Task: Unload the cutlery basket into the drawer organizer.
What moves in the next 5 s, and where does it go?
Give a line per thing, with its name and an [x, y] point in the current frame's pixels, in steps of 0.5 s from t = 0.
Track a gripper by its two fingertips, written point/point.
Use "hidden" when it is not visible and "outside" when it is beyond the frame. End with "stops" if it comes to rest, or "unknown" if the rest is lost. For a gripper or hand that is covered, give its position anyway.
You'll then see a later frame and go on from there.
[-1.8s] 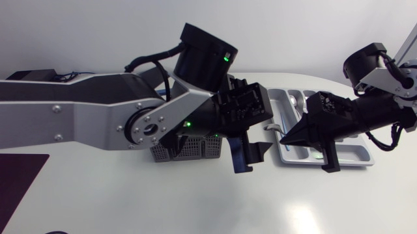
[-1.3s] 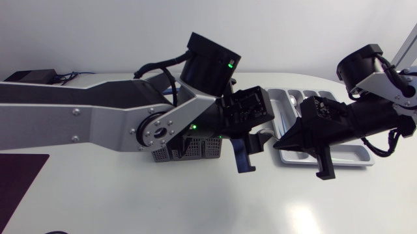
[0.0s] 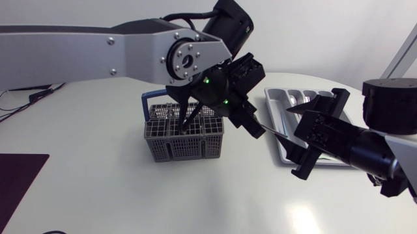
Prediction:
metal teaspoon: [265, 127] [267, 126] [268, 124] [274, 127] [301, 133] [316, 141] [296, 145] [285, 148] [281, 147] [279, 148] [278, 141]
robot's left gripper: [249, 124]/[249, 125] [249, 124]/[249, 124] [249, 122]/[249, 122] [239, 116]/[256, 127] [202, 77]/[226, 93] [197, 87]/[216, 108] [254, 111]/[262, 148] [259, 127]/[265, 162] [264, 138]/[266, 149] [261, 146]/[261, 147] [259, 137]/[260, 138]
robot's right gripper: [275, 136]/[287, 111] [267, 134]/[274, 120] [269, 130]/[272, 125] [271, 131]/[271, 130] [312, 143]/[312, 143] [325, 147]/[325, 147] [301, 151]/[301, 151] [287, 152]/[287, 152] [283, 150]/[283, 150] [282, 153]/[282, 153] [290, 154]/[305, 122]

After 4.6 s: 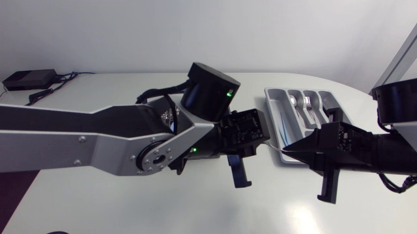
metal teaspoon: [278, 149] [277, 140] [274, 139] [277, 143] [275, 143] [274, 142] [274, 143] [275, 146] [277, 144] [278, 146] [280, 148]
robot's left gripper: [261, 146]/[261, 146] [258, 134]/[258, 134] [256, 137]/[257, 137] [257, 140]/[257, 141] [256, 141]/[256, 142] [244, 126]/[264, 143] [231, 104]/[256, 124] [235, 121]/[246, 156] [245, 119]/[254, 153] [249, 126]/[255, 150] [256, 144]/[256, 147]
robot's right gripper: [282, 154]/[283, 151] [289, 153]/[305, 121] [283, 152]/[294, 130] [281, 150]/[286, 140] [282, 147]/[283, 145] [282, 148]/[282, 147] [286, 148]/[286, 148] [287, 152]/[287, 152] [286, 150]/[286, 150] [285, 150]/[285, 150] [284, 153]/[284, 153]

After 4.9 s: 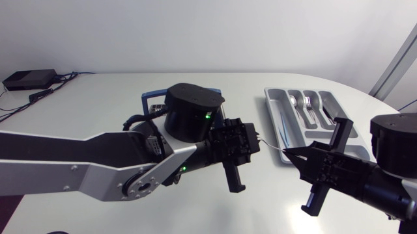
metal teaspoon: [279, 148] [282, 148] [275, 148] [267, 148] [264, 148] [263, 148] [263, 147] [267, 147] [297, 147] [334, 149] [340, 150]
robot's left gripper: [257, 141]/[258, 146] [256, 146]/[256, 147] [248, 147]/[248, 147] [245, 148]/[246, 149] [244, 150]/[244, 150] [242, 150]/[242, 150] [239, 145]/[244, 150] [230, 133]/[249, 148] [223, 117]/[243, 132] [212, 115]/[231, 130] [201, 112]/[219, 126]
robot's right gripper: [284, 152]/[284, 152] [285, 155]/[298, 130] [282, 163]/[295, 132] [284, 152]/[291, 134] [282, 153]/[286, 140] [281, 151]/[281, 148] [280, 150]/[281, 148] [283, 150]/[283, 150] [316, 153]/[316, 153] [350, 160]/[350, 160] [354, 153]/[354, 153]

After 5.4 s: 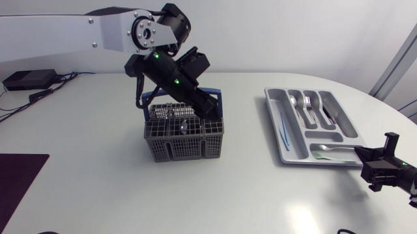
metal teaspoon: [341, 148] [337, 147] [336, 152] [338, 153] [337, 155] stops
robot's left gripper: [201, 112]/[219, 125] [201, 112]/[219, 125] [199, 111]/[217, 124] [194, 106]/[213, 120] [191, 106]/[210, 119] [192, 107]/[210, 120] [188, 106]/[206, 119] [159, 98]/[178, 115] [174, 122]/[189, 133] [179, 126]/[191, 133] [182, 124]/[184, 125]
robot's right gripper: [354, 150]/[354, 150] [349, 145]/[349, 145] [343, 154]/[347, 141] [352, 153]/[358, 131] [357, 153]/[363, 131] [355, 156]/[363, 131] [360, 138]/[374, 111] [324, 116]/[339, 92] [303, 121]/[319, 96] [302, 127]/[319, 102] [303, 129]/[320, 103]

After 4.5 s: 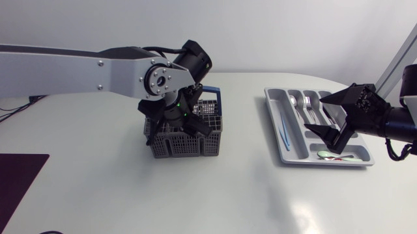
metal teaspoon: hidden hidden hidden hidden [218, 101] [234, 107] [250, 118] [262, 127] [265, 131] [268, 134] [281, 139]
gray cutlery basket with blue handle: [183, 125] [185, 127] [187, 130] [189, 132] stops
robot's left gripper: [179, 126]/[191, 133] [182, 124]/[184, 125] [179, 118]/[179, 118] [181, 108]/[181, 108] [182, 83]/[182, 83] [214, 81]/[214, 81] [234, 104]/[234, 104] [247, 108]/[247, 108] [251, 108]/[251, 108] [252, 113]/[252, 113] [247, 107]/[257, 117]
robot's right gripper: [302, 127]/[319, 102] [303, 129]/[320, 103] [302, 132]/[319, 106] [298, 132]/[315, 105] [295, 130]/[313, 101] [279, 140]/[292, 111] [257, 137]/[265, 119] [253, 130]/[257, 121] [256, 134]/[259, 128] [257, 136]/[258, 133] [262, 133]/[262, 133]

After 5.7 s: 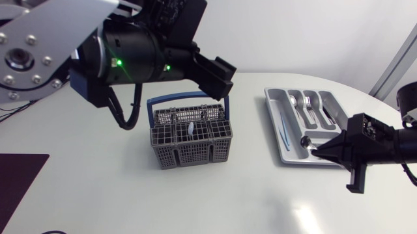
metal teaspoon: [320, 151] [329, 150] [339, 149] [336, 151] [332, 156] stops
robot's left gripper: [199, 57]/[233, 79] [194, 83]/[222, 106] [190, 94]/[216, 115] [184, 96]/[209, 117] [184, 97]/[209, 118] [175, 94]/[202, 114] [172, 119]/[194, 139] [180, 127]/[199, 143] [186, 126]/[194, 133] [188, 128]/[188, 129] [194, 129]/[194, 129]
robot's right gripper: [310, 154]/[310, 154] [332, 160]/[332, 159] [332, 151]/[332, 151] [332, 155]/[332, 155] [331, 163]/[326, 152] [347, 151]/[341, 127] [343, 155]/[339, 126] [337, 167]/[333, 137] [336, 166]/[333, 136] [336, 166]/[333, 136] [334, 170]/[331, 140]

